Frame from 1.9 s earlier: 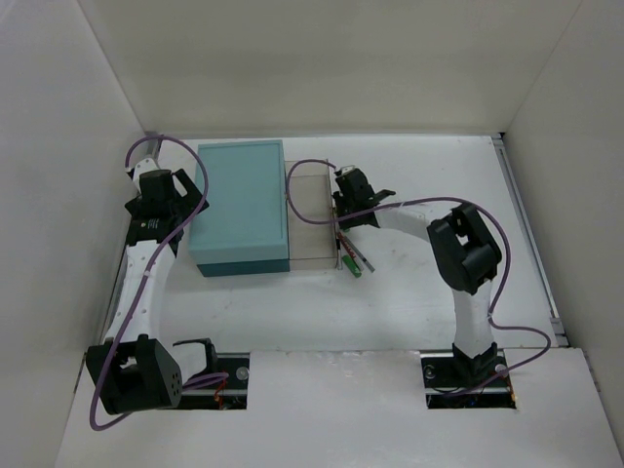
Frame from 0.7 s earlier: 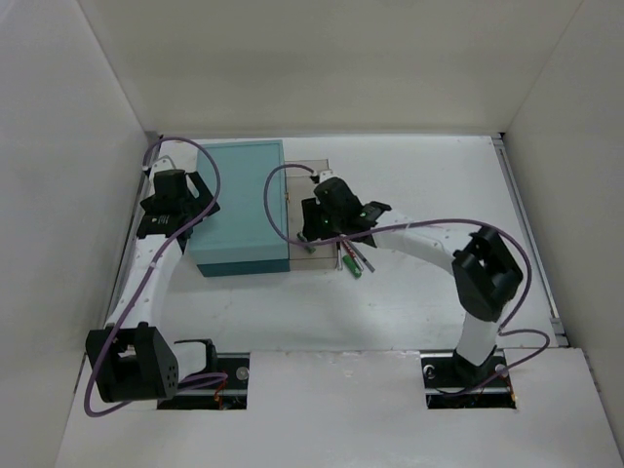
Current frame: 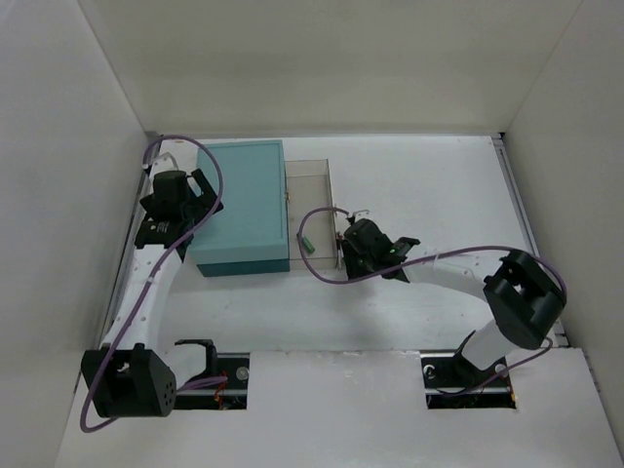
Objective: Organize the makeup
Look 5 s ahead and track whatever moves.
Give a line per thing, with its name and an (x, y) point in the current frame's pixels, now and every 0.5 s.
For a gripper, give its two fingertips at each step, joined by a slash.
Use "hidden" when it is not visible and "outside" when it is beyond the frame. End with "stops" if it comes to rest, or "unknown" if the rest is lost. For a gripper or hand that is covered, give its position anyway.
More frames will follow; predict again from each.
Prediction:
green makeup tube: (306, 243) (306, 243) (305, 242) (305, 242) (304, 244) (303, 246) (307, 239) (311, 231) stops
green makeup tube: hidden hidden (349, 253) (320, 224) (310, 222) (312, 229) (323, 223) stops
gray makeup pencil: hidden hidden hidden (367, 252) (367, 251) (368, 251) (368, 250) hidden hidden (343, 203) (315, 227)
red and silver makeup pen: (349, 249) (349, 246) (351, 243) (353, 243) (354, 244) (354, 244) (352, 241) (350, 236) (351, 233) (355, 233) (356, 232)
robot's left gripper: (183, 215)/(214, 198) (187, 216)/(219, 200) (186, 215)/(219, 199) (186, 217)/(212, 203) (193, 209)/(198, 206) (192, 206)/(195, 204) (192, 202)/(194, 201) stops
robot's right gripper: (348, 272)/(363, 268) (348, 271)/(359, 268) (350, 269)/(356, 268) (317, 224)/(323, 222) (305, 220)/(311, 219) (315, 222)/(334, 218) (364, 246)/(380, 244) (368, 258)/(378, 256) (371, 255)/(373, 254) (339, 215)/(341, 214) (308, 234)/(319, 231)

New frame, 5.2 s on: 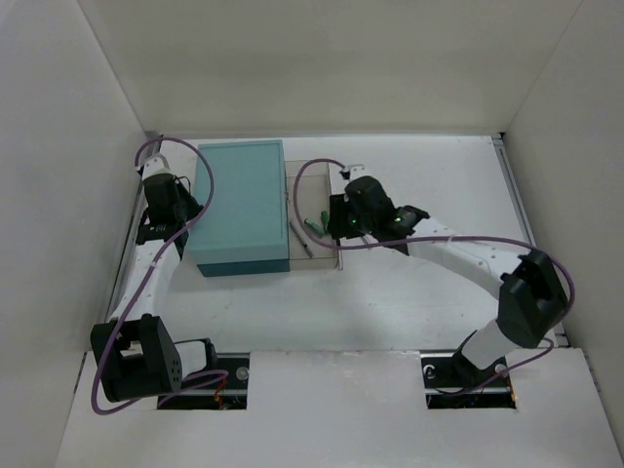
gray makeup pencil: (300, 239) (306, 237) (310, 236) (310, 236) (312, 235) (315, 233) (312, 234) stops
red and silver makeup pen: (357, 231) (359, 230) (362, 226) (302, 199) (301, 229) (290, 230) (291, 230) (292, 230) (294, 230) (294, 230) hidden
black and white makeup pen: (339, 253) (339, 253) (339, 253) (339, 253) (339, 253) (339, 253) (340, 253) (342, 253) (344, 235) hidden (290, 245)
robot's left gripper: (193, 200)/(194, 200) (193, 200)/(194, 200) (193, 201)/(194, 200) (193, 201)/(194, 200) (193, 195)/(194, 194) (193, 187)/(195, 187) stops
robot's right gripper: (329, 227)/(345, 223) (360, 240)/(375, 238) (364, 235)/(367, 234) (307, 213)/(311, 212) (300, 227)/(316, 224) (353, 225)/(371, 226) (340, 251)/(357, 252) (341, 255)/(346, 255) (331, 216)/(335, 216) (306, 224)/(316, 224) (339, 214)/(344, 215)

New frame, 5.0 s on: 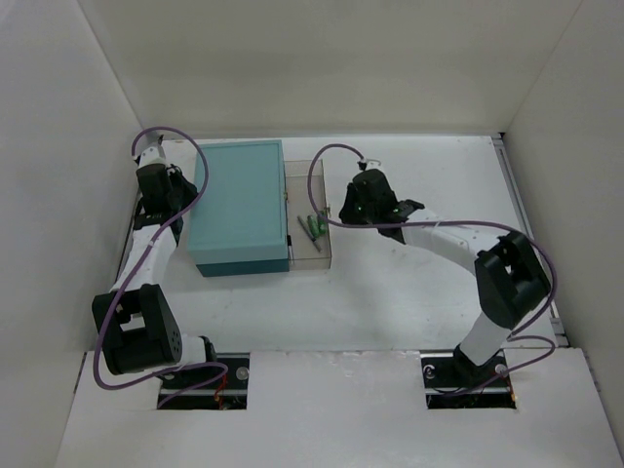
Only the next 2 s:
clear drawer with gold knob: (305, 214) (293, 214) (263, 214) (263, 214) hidden
robot's left gripper: (193, 188)/(194, 187) (195, 187)/(196, 187) (194, 187)/(195, 186) (157, 180)/(188, 160) (292, 226)/(328, 231)
robot's right gripper: (339, 214)/(344, 215) (315, 226)/(319, 226) (285, 230)/(289, 230) (331, 194)/(357, 199) (396, 225)/(428, 235)

